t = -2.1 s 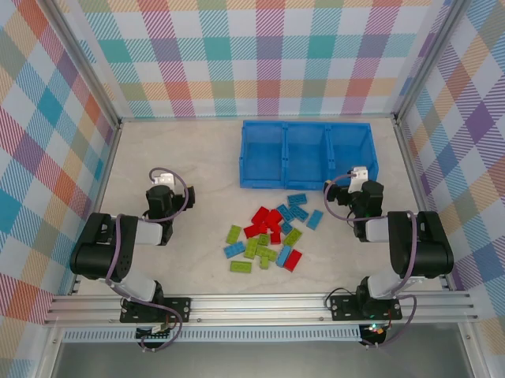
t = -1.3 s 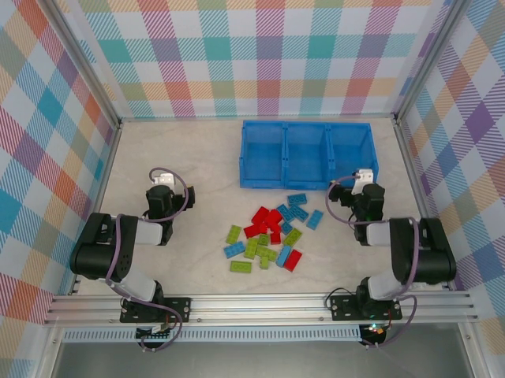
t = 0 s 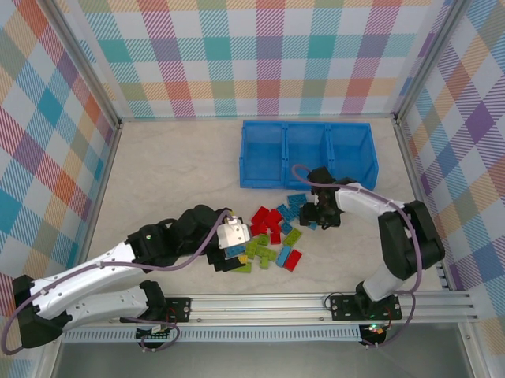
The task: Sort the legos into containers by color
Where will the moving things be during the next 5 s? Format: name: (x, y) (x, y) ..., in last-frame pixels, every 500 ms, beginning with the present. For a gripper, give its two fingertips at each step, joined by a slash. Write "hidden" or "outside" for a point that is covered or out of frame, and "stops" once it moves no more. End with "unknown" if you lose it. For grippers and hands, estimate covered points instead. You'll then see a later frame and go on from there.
red brick: (252, 231) (252, 231) (252, 231) (252, 231) (252, 231) (252, 231) (251, 232) (249, 233) (252, 203) (258, 162) (257, 166)
robot's left gripper: (236, 221)/(245, 254) (225, 215)/(236, 249) (221, 206)/(240, 237) (198, 202)/(229, 213) (206, 207)/(236, 212) (236, 224)/(246, 225) (243, 226)/(246, 227) (243, 228)/(243, 228) (238, 208)/(238, 208) (251, 141)/(251, 141) (247, 137)/(256, 138)
robot's right gripper: (306, 223)/(324, 223) (316, 220)/(323, 220) (348, 158)/(356, 160) (343, 157)/(355, 162) (298, 169)/(317, 170) (283, 206)/(305, 202) (284, 204)/(307, 201) (284, 204)/(307, 200) (283, 201)/(305, 197) (285, 193)/(309, 190) (290, 200)/(315, 200)

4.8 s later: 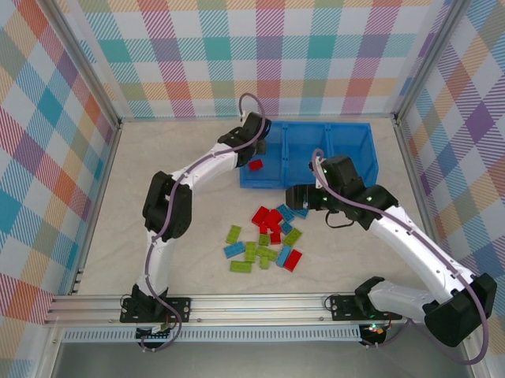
long green brick: (293, 237) (293, 237) (292, 237) (299, 236) hidden hidden hidden (311, 166) hidden (311, 166) (311, 166)
robot's left gripper: (248, 140)/(255, 140) (243, 145)/(255, 149) (221, 194)/(241, 223) (225, 205)/(239, 237) (222, 208)/(236, 240) (214, 201)/(231, 231) (214, 201)/(231, 231) (218, 207)/(232, 239) stops
robot's right gripper: (289, 196)/(313, 194) (289, 221)/(313, 223) (283, 239)/(303, 242) (291, 238)/(300, 240) (301, 178)/(309, 179) (303, 149)/(313, 150) (305, 150)/(319, 151) (299, 207)/(314, 206) (296, 216)/(313, 212) (291, 216)/(308, 210) (291, 219)/(299, 216)

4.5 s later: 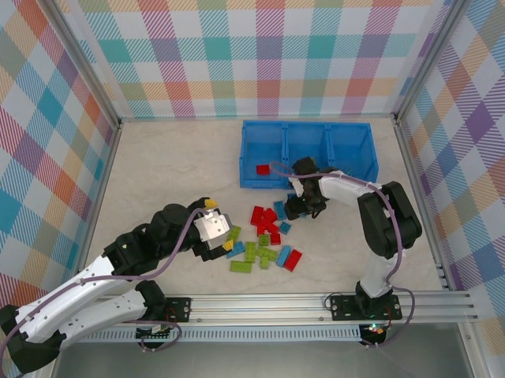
long blue brick: (299, 211) hidden hidden hidden (342, 161) stops
long green brick: (234, 235) (234, 235) (234, 235) (234, 235) (234, 235) (234, 235) (234, 235) (234, 235) hidden hidden (302, 171)
robot's left gripper: (217, 207)/(231, 239) (218, 208)/(231, 240) (218, 209)/(231, 243) (216, 207)/(229, 240) (216, 207)/(231, 238) (214, 216)/(238, 218) (221, 231)/(240, 231) (228, 232)/(235, 232) (258, 184)/(265, 184) (304, 152)/(313, 153) (292, 151)/(307, 154)
robot's right gripper: (292, 216)/(308, 210) (291, 219)/(298, 217) (300, 192)/(308, 191) (347, 153)/(356, 156) (343, 145)/(357, 153) (278, 201)/(294, 201) (268, 221)/(284, 219) (269, 221)/(285, 219) (281, 209)/(301, 206) (299, 204)/(321, 203) (302, 208)/(325, 208)

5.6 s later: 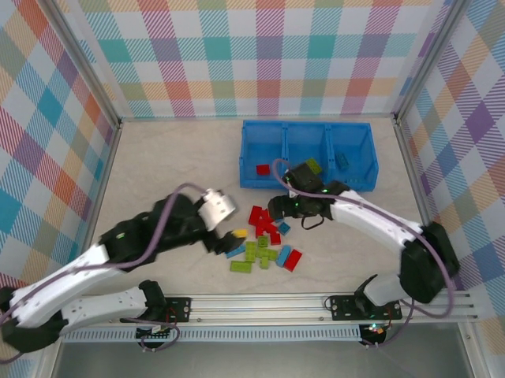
small square blue brick: (284, 228) (284, 228) hidden hidden hidden hidden hidden hidden hidden (339, 178) (339, 178)
long red brick: (293, 260) (293, 260) (293, 260) (293, 260) (293, 260) (293, 260) (293, 260) (292, 259) (292, 258) (290, 243) (286, 207)
robot's left gripper: (231, 204)/(246, 229) (222, 221)/(231, 255) (224, 227)/(232, 261) (225, 226)/(232, 260) (224, 227)/(231, 261) (218, 216)/(232, 247) (216, 212)/(233, 241) (216, 211)/(232, 241) (219, 214)/(233, 245) stops
robot's right gripper: (273, 210)/(295, 208) (277, 217)/(295, 214) (280, 234)/(294, 232) (283, 230)/(293, 227) (297, 200)/(305, 201) (348, 151)/(356, 156) (342, 150)/(355, 158) (291, 221)/(307, 222) (286, 264)/(303, 266) (289, 263)/(301, 263) (302, 248)/(309, 248)

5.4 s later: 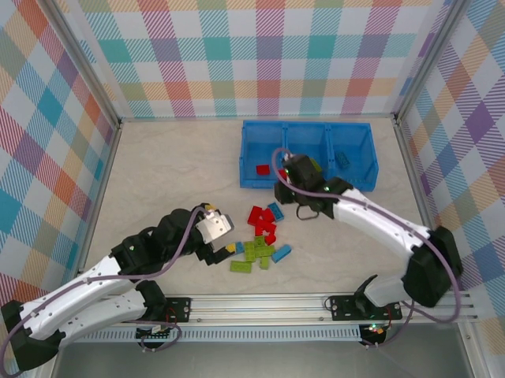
long red brick: (283, 178) (276, 166) (269, 153) (264, 146) (264, 146) (264, 146) (264, 146) hidden (264, 146) stops
long red brick: (255, 216) (255, 216) (255, 216) (255, 216) (253, 216) (249, 217) hidden (270, 164) (273, 166) stops
robot's left gripper: (216, 212)/(232, 242) (213, 192)/(242, 203) (219, 204)/(248, 205) (238, 210)/(258, 209) (247, 214)/(261, 213) (244, 213)/(252, 213) (258, 169)/(265, 170) (261, 155)/(272, 155) (253, 151)/(268, 151) (221, 175)/(240, 188) (212, 189)/(236, 212)
robot's right gripper: (279, 189)/(286, 188) (262, 155)/(269, 153) (263, 156)/(275, 154) (280, 192)/(293, 189) (284, 200)/(298, 199) (283, 203)/(297, 202) (285, 203)/(299, 202) (286, 204)/(301, 204) (288, 206)/(303, 206) (285, 219)/(300, 217) (273, 217)/(285, 215)

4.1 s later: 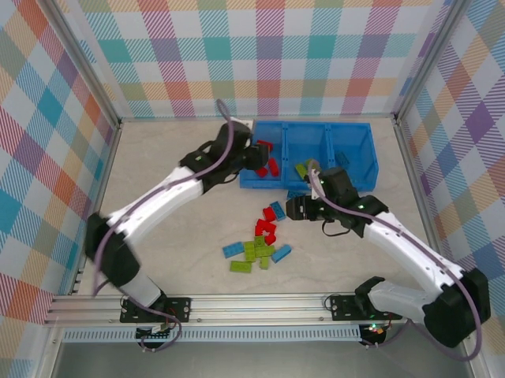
long blue brick: (278, 211) hidden hidden hidden hidden hidden hidden hidden hidden (346, 169) (346, 169)
robot's left gripper: (248, 149)/(264, 151) (217, 181)/(237, 197) (212, 189)/(236, 213) (216, 201)/(235, 228) (217, 203)/(234, 233) (216, 203)/(233, 231) (218, 195)/(241, 216) (228, 210)/(255, 206) (250, 211)/(275, 204) (255, 214)/(266, 211) (249, 201)/(257, 200)
robot's right gripper: (288, 208)/(304, 207) (283, 219)/(298, 216) (275, 217)/(285, 215) (283, 208)/(290, 207) (336, 160)/(343, 163) (342, 157)/(353, 165) (316, 156)/(330, 162) (287, 206)/(310, 202) (291, 219)/(315, 215) (290, 219)/(315, 216) (283, 219)/(307, 215)

